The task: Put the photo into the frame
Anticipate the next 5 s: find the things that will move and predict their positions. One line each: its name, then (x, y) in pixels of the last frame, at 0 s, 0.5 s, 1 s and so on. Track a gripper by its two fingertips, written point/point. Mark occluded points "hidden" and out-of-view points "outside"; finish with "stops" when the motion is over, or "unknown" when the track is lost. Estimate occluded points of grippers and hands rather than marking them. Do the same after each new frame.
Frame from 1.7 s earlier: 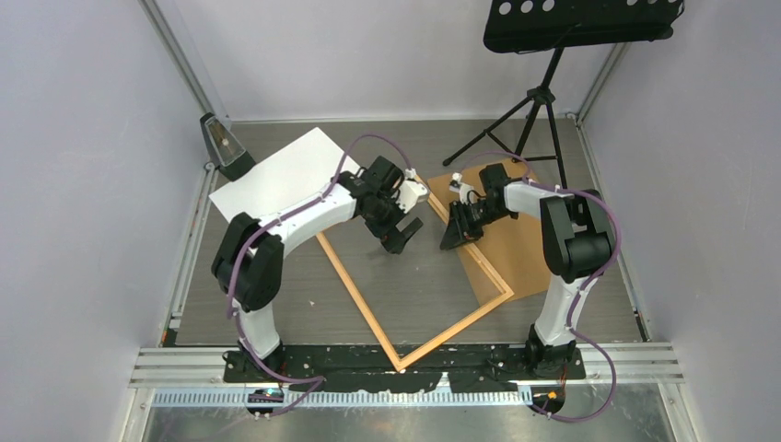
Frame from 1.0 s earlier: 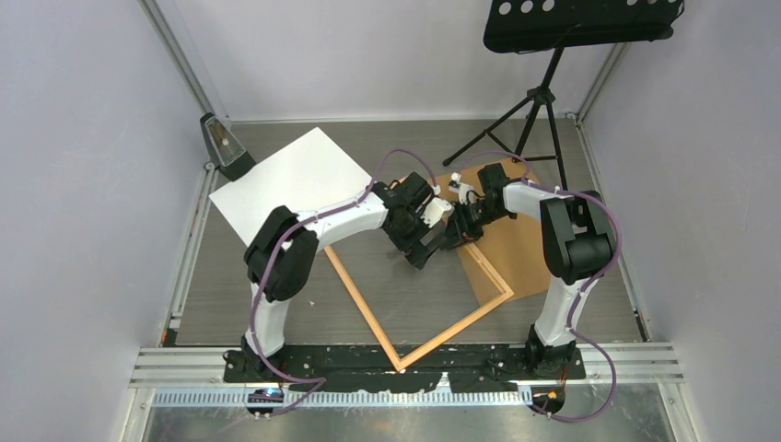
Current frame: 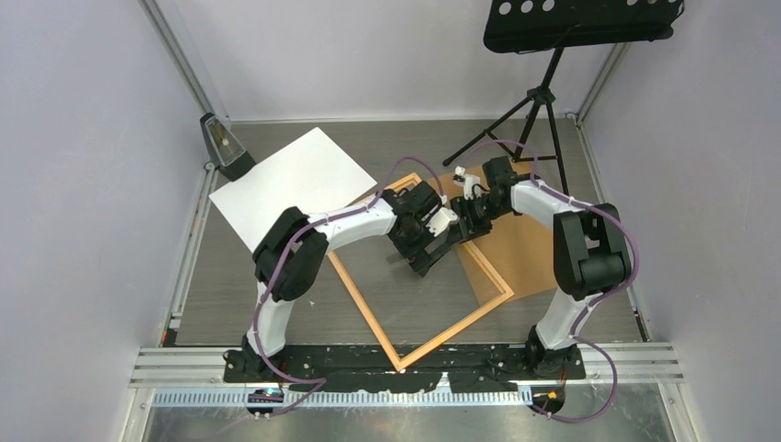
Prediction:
robot's left gripper: (406, 251)/(425, 275) (406, 251)/(424, 276) (403, 236)/(423, 262) (336, 193)/(364, 210) (261, 211)/(294, 212) (237, 249)/(266, 234) (243, 257)/(269, 239) (248, 257)/(272, 238) (252, 263)/(276, 243) (254, 263)/(278, 242) (247, 259)/(273, 241)
robot's right gripper: (447, 243)/(458, 241) (456, 234)/(469, 230) (460, 226)/(474, 221) (456, 226)/(471, 219) (441, 208)/(455, 199) (384, 177)/(397, 168) (368, 177)/(383, 171) (358, 182)/(371, 181) (340, 196)/(350, 196) (335, 198)/(345, 199) (338, 198)/(352, 195)

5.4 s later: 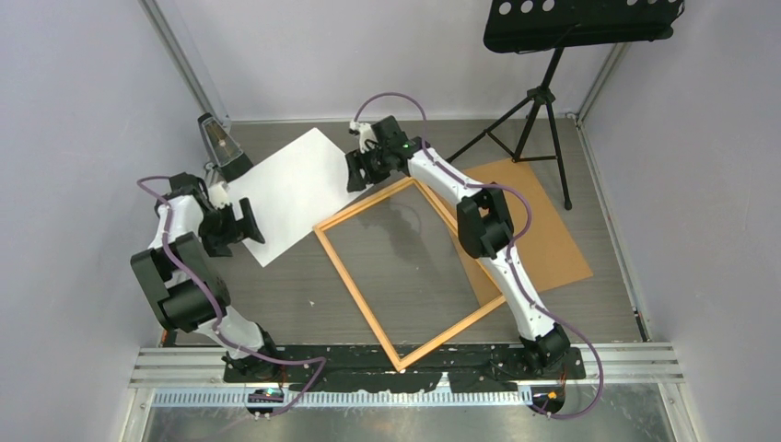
white photo sheet: (290, 194) (290, 194) (290, 193) (291, 193) (292, 190) (292, 190) (292, 190) (290, 198) (289, 207) (287, 215) (287, 216)
wooden picture frame: (410, 267) (411, 266) (413, 265) (416, 262) (428, 251) (442, 244) stops
robot's left gripper: (233, 254)/(263, 240) (224, 232)/(257, 227) (220, 242)/(254, 239) (217, 243)/(251, 239) (217, 244)/(251, 240) (225, 229)/(258, 230) (258, 226)/(287, 231) (271, 243)/(299, 244) (274, 260)/(303, 260) (286, 279)/(313, 275) (288, 268)/(313, 264)
robot's right gripper: (347, 191)/(362, 184) (340, 214)/(352, 199) (319, 251)/(325, 229) (331, 245)/(336, 223) (349, 231)/(357, 211) (354, 227)/(363, 208) (353, 212)/(366, 197) (357, 217)/(370, 203) (350, 213)/(363, 199) (339, 218)/(351, 206) (335, 230)/(347, 218)

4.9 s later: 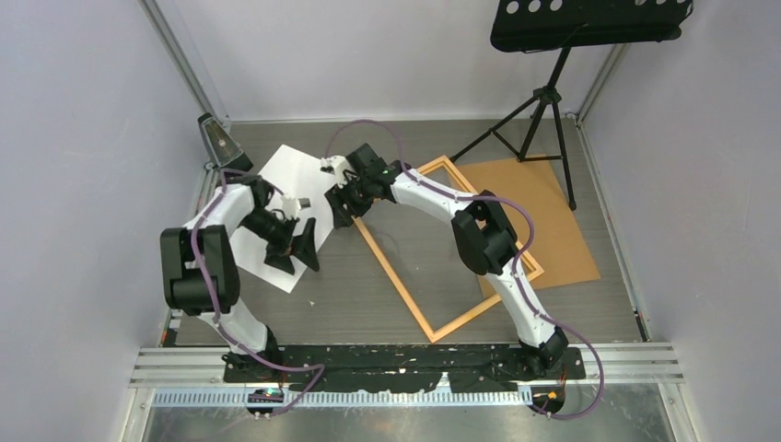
white photo sheet: (287, 216) (287, 216) (286, 216) (285, 221) (284, 245) (294, 263) (309, 261) stops
robot's left gripper: (294, 272)/(318, 268) (224, 246)/(256, 239) (199, 235)/(232, 229) (198, 228)/(230, 223) (213, 240)/(242, 235) (233, 269)/(261, 261) (236, 273)/(264, 264) (237, 273)/(265, 264) (238, 273)/(266, 264) stops
robot's right gripper: (335, 227)/(347, 215) (305, 237)/(315, 221) (291, 264)/(299, 246) (303, 272)/(308, 256) (323, 290)/(325, 275) (340, 295)/(346, 276) (349, 277)/(361, 259) (349, 268)/(363, 250) (351, 266)/(366, 249) (351, 266)/(366, 249) (355, 262)/(370, 244)

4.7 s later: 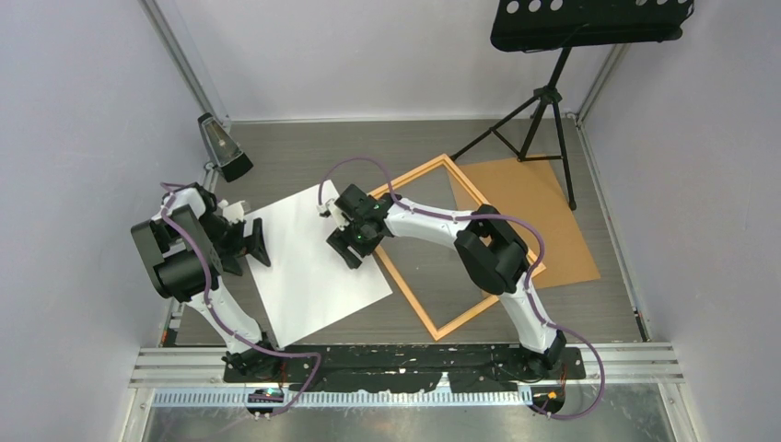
white photo sheet: (310, 260) (311, 259) (308, 260) (305, 261) (300, 258) (293, 257) (294, 260) (295, 260) (296, 259) (296, 259) (290, 256)
robot's left gripper: (243, 273)/(270, 264) (244, 274)/(271, 265) (246, 275)/(273, 265) (248, 275)/(274, 265) (251, 273)/(277, 262) (268, 263)/(292, 253) (267, 259)/(291, 252) (241, 276)/(270, 267) (243, 282)/(271, 273) (243, 281)/(271, 271) (248, 278)/(274, 268)
robot's right gripper: (352, 264)/(367, 247) (358, 261)/(373, 242) (352, 265)/(366, 248) (342, 268)/(356, 254) (334, 270)/(347, 259) (322, 266)/(334, 259) (320, 262)/(332, 255) (338, 250)/(353, 238) (345, 254)/(361, 242) (330, 253)/(345, 246) (317, 256)/(329, 254)

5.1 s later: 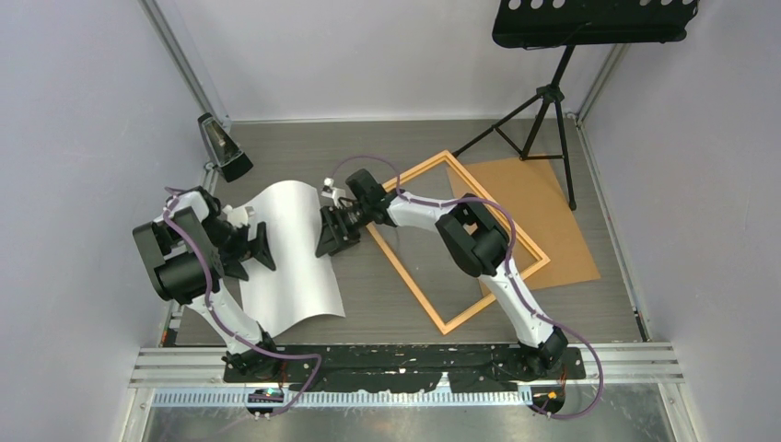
white photo sheet: (289, 255) (283, 255) (281, 255) (279, 255) (281, 256) (283, 256) (290, 258) (294, 258) (311, 253) (323, 242) (341, 232)
robot's left gripper: (249, 278)/(275, 268) (269, 267)/(292, 259) (277, 265)/(299, 256) (279, 264)/(300, 255) (281, 264)/(302, 255) (279, 263)/(300, 254) (253, 248)/(276, 239) (236, 257)/(260, 246) (229, 264)/(253, 251) (236, 274)/(259, 259) (252, 256)/(275, 244)
robot's right gripper: (317, 256)/(328, 255) (311, 254)/(321, 255) (305, 255)/(315, 257) (302, 258)/(312, 259) (304, 262)/(313, 261) (309, 261)/(315, 261) (313, 245)/(317, 245) (318, 239)/(321, 239) (330, 222)/(333, 222) (339, 213)/(342, 213) (363, 195)/(367, 195)

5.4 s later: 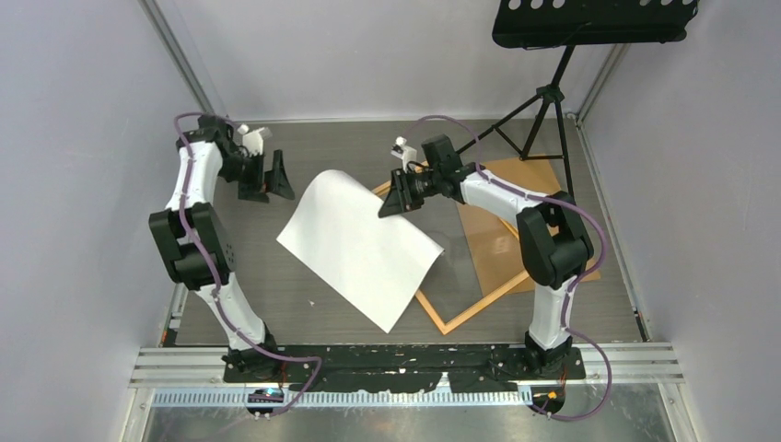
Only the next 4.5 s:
white photo sheet: (359, 247) (370, 250) (375, 250) (378, 249) (376, 249) (391, 241) (408, 233) (424, 235) (432, 235) (433, 236)
robot's left gripper: (271, 200)/(295, 196) (298, 195)/(318, 194) (319, 199)/(334, 199) (328, 213)/(335, 211) (334, 209)/(334, 209) (356, 200)/(356, 200) (378, 186)/(378, 186) (398, 190)/(399, 190) (402, 191)/(402, 191) (409, 197)/(410, 197)
robot's right gripper: (381, 214)/(385, 213) (393, 218)/(396, 217) (395, 216)/(397, 215) (397, 215)/(399, 214) (400, 216)/(405, 214) (418, 208)/(431, 196) (447, 195)/(466, 186) (468, 199)/(488, 191) (470, 204)/(491, 197) (471, 207)/(491, 200)

